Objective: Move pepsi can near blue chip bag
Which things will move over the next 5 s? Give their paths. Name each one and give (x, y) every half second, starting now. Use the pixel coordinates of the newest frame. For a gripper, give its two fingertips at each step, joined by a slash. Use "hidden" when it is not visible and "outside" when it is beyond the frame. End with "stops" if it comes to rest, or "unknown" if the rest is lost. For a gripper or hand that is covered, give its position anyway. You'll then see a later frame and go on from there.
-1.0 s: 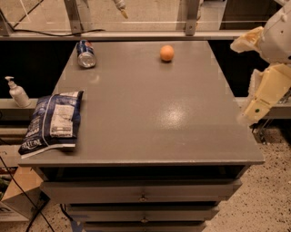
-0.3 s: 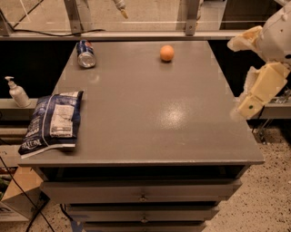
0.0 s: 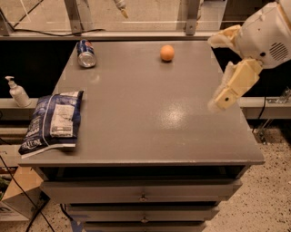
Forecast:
robot gripper: (211, 107)/(210, 42) (179, 94)/(179, 36) (148, 82)/(150, 32) (142, 81)/(146, 32) (128, 77)/(141, 31) (114, 69)/(132, 27) (100, 64)/(123, 30) (89, 64)/(112, 35) (79, 65)/(98, 40) (71, 65)/(88, 43) (65, 65)/(81, 47)

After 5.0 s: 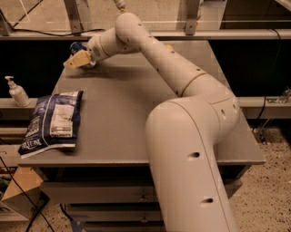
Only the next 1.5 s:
blue pepsi can: (83, 55) (84, 54) (87, 39) (89, 24)
robot gripper: (65, 65)/(81, 47) (72, 59)/(82, 48) (81, 45)/(89, 33) (85, 32)/(94, 19)

